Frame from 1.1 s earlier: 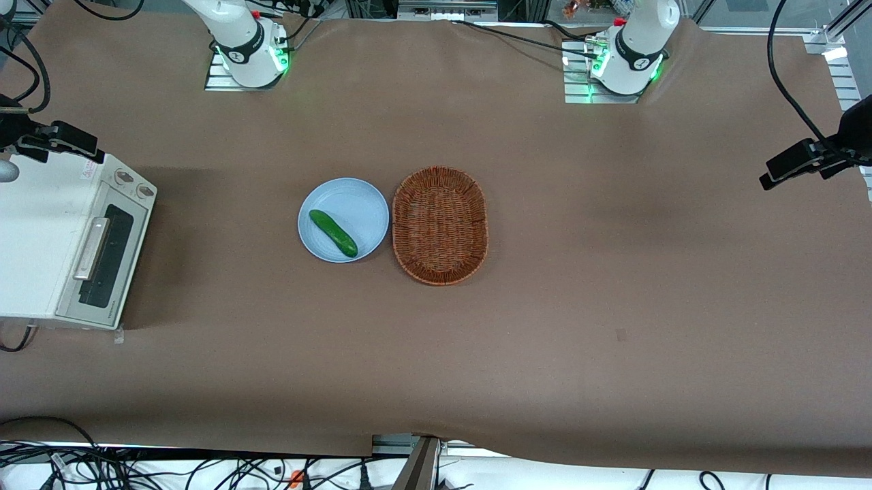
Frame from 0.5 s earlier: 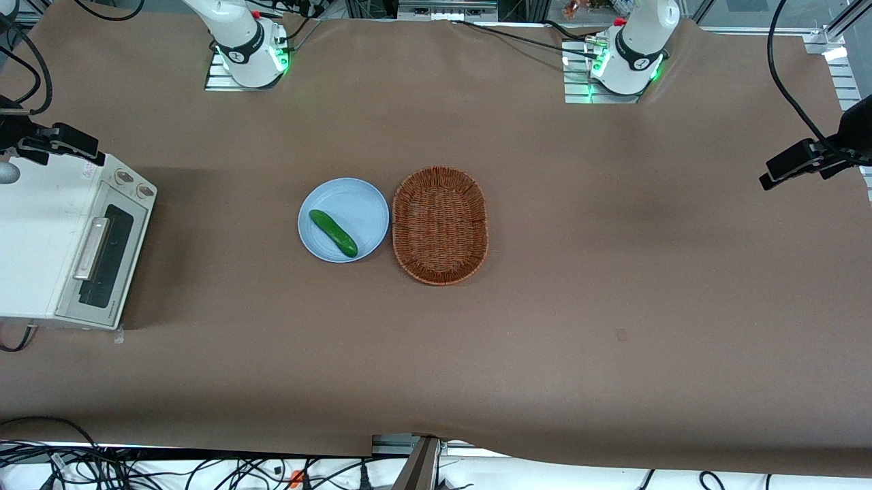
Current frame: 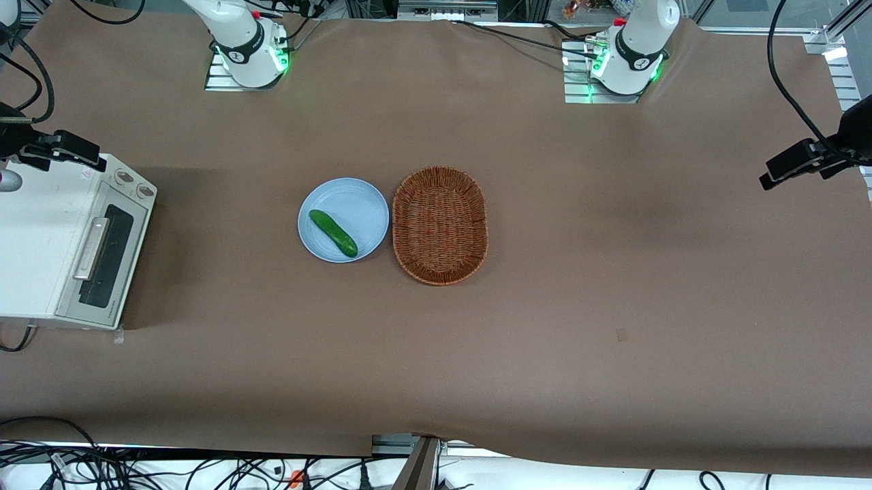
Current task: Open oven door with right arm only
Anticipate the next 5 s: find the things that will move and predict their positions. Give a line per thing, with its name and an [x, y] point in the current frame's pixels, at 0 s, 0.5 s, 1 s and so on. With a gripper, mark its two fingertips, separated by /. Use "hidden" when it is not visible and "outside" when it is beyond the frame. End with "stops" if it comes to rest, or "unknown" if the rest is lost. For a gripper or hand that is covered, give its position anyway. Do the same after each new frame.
oven door with glass window: [104, 255] [104, 255] [104, 255] [104, 255] [104, 255] [104, 255] [104, 255] [104, 255] [114, 254] [126, 254] [147, 260]
left gripper: [106, 162]/[104, 171] [114, 171]/[111, 180] [124, 172]/[121, 182] [120, 179]/[117, 188] [107, 206]/[103, 212] [100, 245]/[94, 249] [101, 246]/[87, 246] [101, 246]/[90, 246] [119, 247]/[109, 247] [141, 249]/[131, 249] [172, 257]/[163, 257]

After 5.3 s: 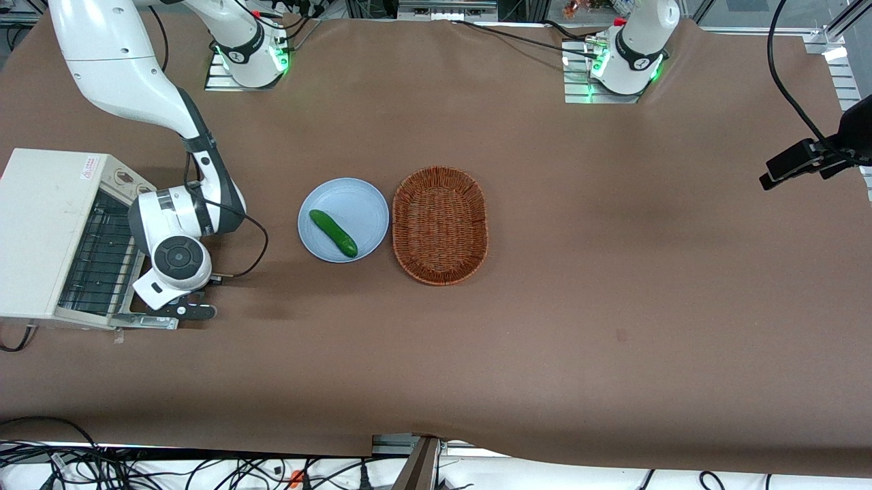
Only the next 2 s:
left gripper: [189, 261]/[181, 261] [199, 260]/[194, 265] [209, 259]/[206, 269] [165, 206]/[161, 215] [120, 172]/[116, 181]

